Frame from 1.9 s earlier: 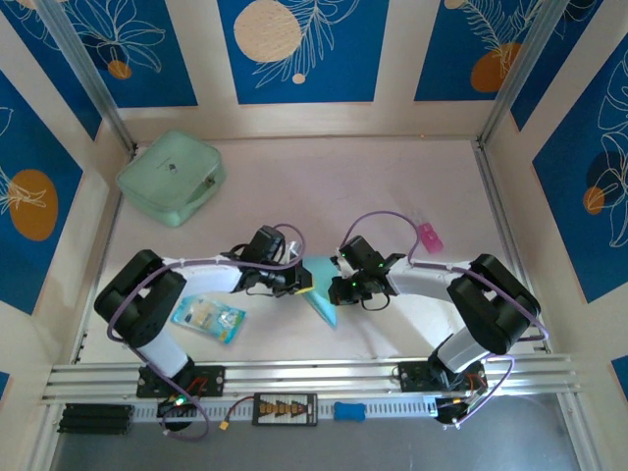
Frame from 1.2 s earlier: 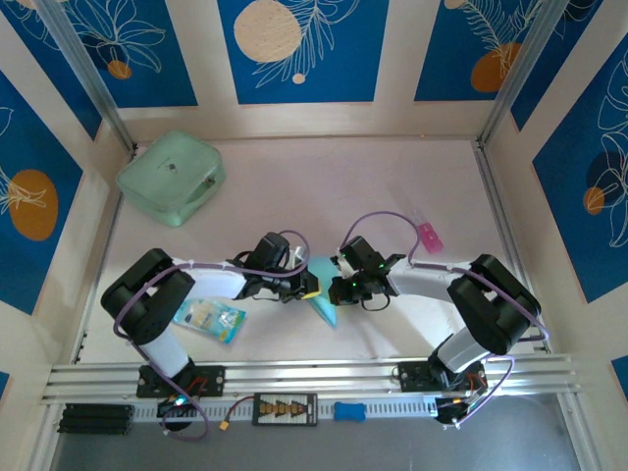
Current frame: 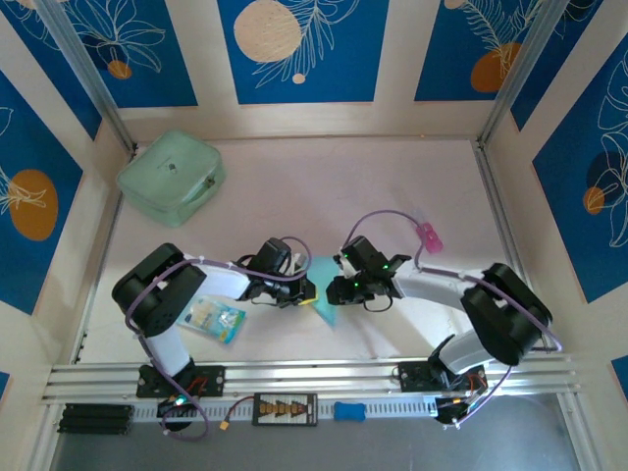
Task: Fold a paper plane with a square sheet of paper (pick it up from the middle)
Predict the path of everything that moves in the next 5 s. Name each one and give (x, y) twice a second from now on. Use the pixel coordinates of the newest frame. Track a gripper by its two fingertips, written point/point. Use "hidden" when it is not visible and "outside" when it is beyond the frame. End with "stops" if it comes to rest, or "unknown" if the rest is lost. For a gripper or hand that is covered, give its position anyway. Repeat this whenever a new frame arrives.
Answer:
robot's left gripper: (317, 298)/(317, 298) (317, 298)/(317, 298) (317, 298)/(317, 298) (317, 299)/(317, 298) (317, 299)/(317, 298) (318, 299)/(318, 299) (318, 299)/(318, 298) (317, 298)/(320, 296) (322, 308)/(322, 308) (314, 301)/(315, 301) (297, 283)/(298, 283)
robot's right gripper: (331, 297)/(339, 297) (321, 302)/(322, 302) (314, 312)/(315, 312) (321, 319)/(322, 319) (326, 324)/(327, 324) (331, 325)/(333, 326) (322, 310)/(324, 311) (327, 318)/(328, 319) stops

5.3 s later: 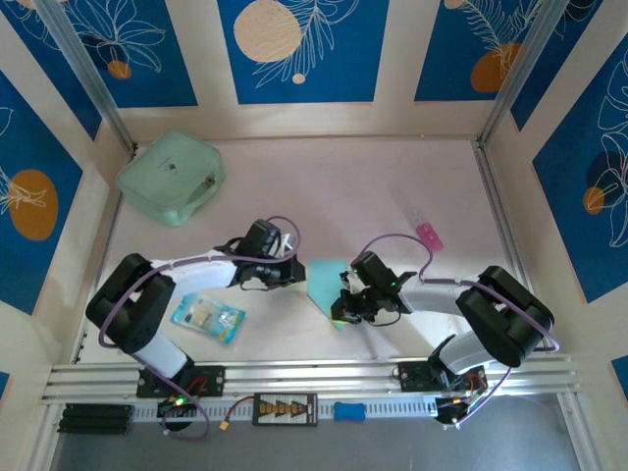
robot's left gripper: (305, 279)/(306, 279) (317, 297)/(318, 297) (315, 295)/(316, 295) (315, 295)/(316, 295) (315, 295)/(316, 295) (315, 295)/(315, 294) (315, 294)/(316, 294) (315, 294)/(315, 294) (303, 286)/(303, 285) (291, 282)/(294, 281) (287, 277)/(296, 274)
robot's right gripper: (333, 317)/(334, 317) (334, 316)/(335, 316) (328, 307)/(328, 307) (330, 315)/(330, 315) (318, 302)/(319, 303) (332, 321)/(333, 321) (335, 311)/(336, 311) (333, 309)/(334, 309) (337, 309)/(338, 309) (338, 307)/(343, 308) (350, 288)/(362, 292)

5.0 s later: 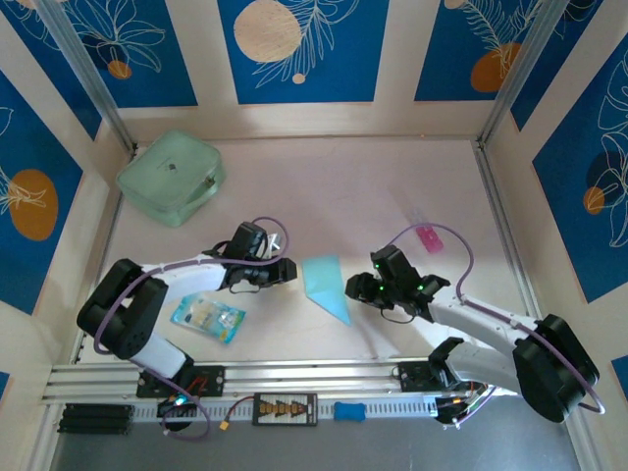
robot's left gripper: (287, 277)/(296, 274) (288, 275)/(300, 272) (292, 280)/(304, 275) (296, 279)/(306, 275) (298, 280)/(307, 275) (300, 279)/(310, 273) (309, 278)/(315, 274) (312, 273)/(313, 273) (305, 267)/(306, 267) (309, 268)/(314, 265) (312, 266)/(317, 263)
robot's right gripper: (350, 289)/(362, 293) (349, 289)/(360, 293) (343, 292)/(353, 296) (341, 292)/(347, 294) (341, 291)/(344, 292) (344, 290)/(347, 291) (344, 289)/(347, 290) (345, 290)/(353, 294) (349, 289)/(362, 293) (345, 290)/(363, 290) (342, 297)/(353, 291)

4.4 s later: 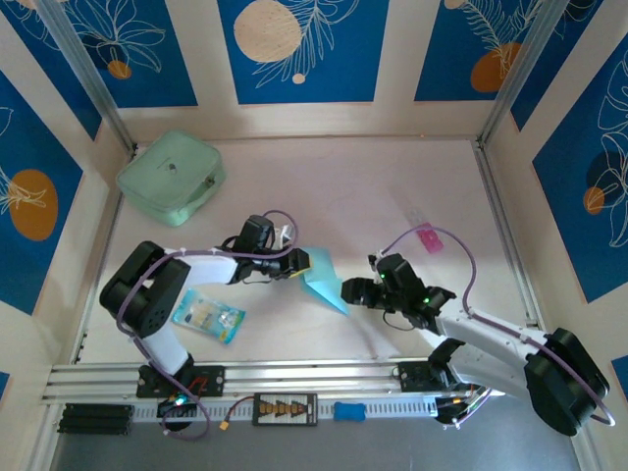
robot's right gripper: (345, 289)/(364, 291) (342, 297)/(355, 292) (336, 302)/(345, 294) (333, 301)/(341, 292) (332, 298)/(339, 292) (334, 295)/(339, 291) (334, 295)/(338, 291) (334, 295)/(339, 291) stops

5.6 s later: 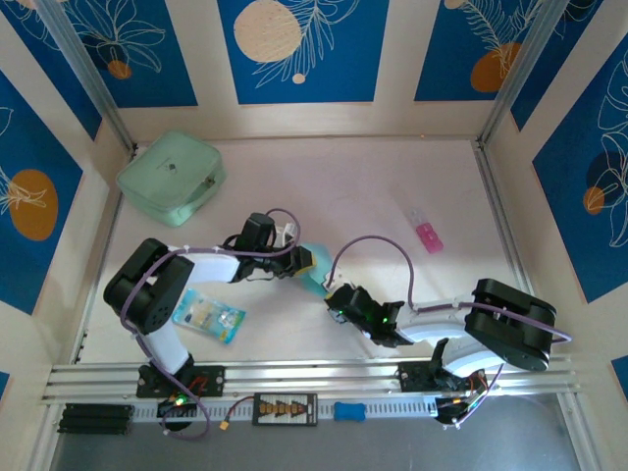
robot's right gripper: (333, 293)/(341, 286) (333, 292)/(341, 286) (335, 292)/(341, 287) (334, 292)/(341, 286) (333, 290)/(340, 285) (334, 289)/(340, 285) (334, 290)/(336, 288) (333, 292)/(334, 291) (331, 291)/(332, 291) (327, 292)/(328, 292) (324, 291)/(325, 291)

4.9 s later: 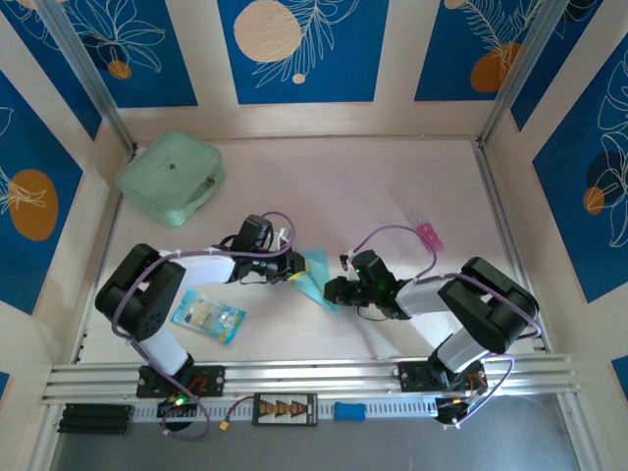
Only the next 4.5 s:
robot's left gripper: (306, 271)/(308, 270) (306, 282)/(306, 282) (306, 283)/(306, 283) (306, 283)/(306, 282) (309, 275)/(310, 274) (317, 276)/(318, 275) stops

